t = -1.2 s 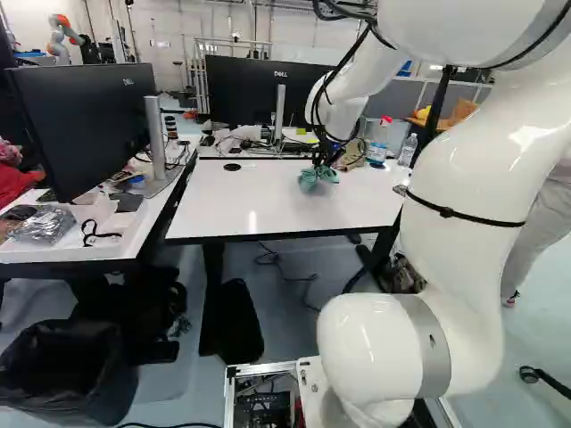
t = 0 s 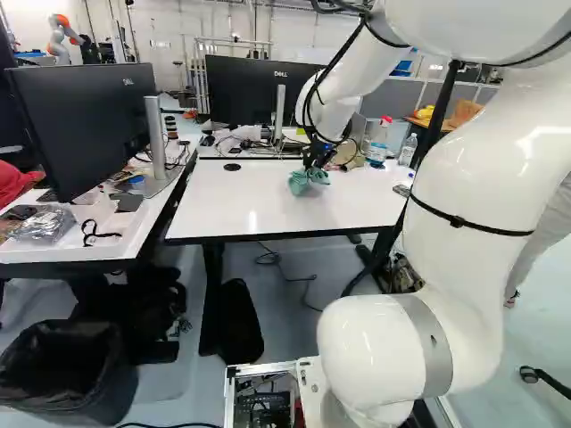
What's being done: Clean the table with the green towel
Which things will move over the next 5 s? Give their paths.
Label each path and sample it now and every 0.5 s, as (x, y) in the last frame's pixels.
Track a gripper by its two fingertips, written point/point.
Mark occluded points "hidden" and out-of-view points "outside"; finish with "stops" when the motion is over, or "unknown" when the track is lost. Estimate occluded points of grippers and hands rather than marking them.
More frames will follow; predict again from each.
green towel: (308, 179) (304, 168) (292, 159) (280, 155) (267, 153) (253, 152) (244, 157) (244, 168) (245, 176) stops
robot's right gripper: (307, 173)/(312, 173) (303, 162)/(307, 162) (291, 152)/(295, 152) (278, 150)/(282, 150) (265, 148)/(269, 148) (252, 146)/(257, 146) (241, 144)/(247, 144) (230, 143)/(259, 141) (233, 143)/(264, 141) (244, 146)/(275, 144) (249, 150)/(282, 149)

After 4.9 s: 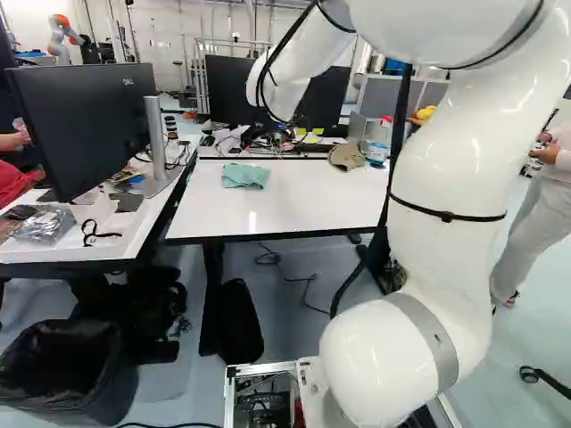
robot's right gripper: (248, 150)/(281, 148) (253, 155)/(287, 152) (253, 160)/(289, 158) (253, 165)/(290, 162) (254, 166)/(291, 163) (257, 169)/(294, 166) (263, 173)/(300, 171) (272, 180)/(308, 178) (281, 187)/(318, 185) (288, 191)/(325, 190) (292, 195)/(330, 194)

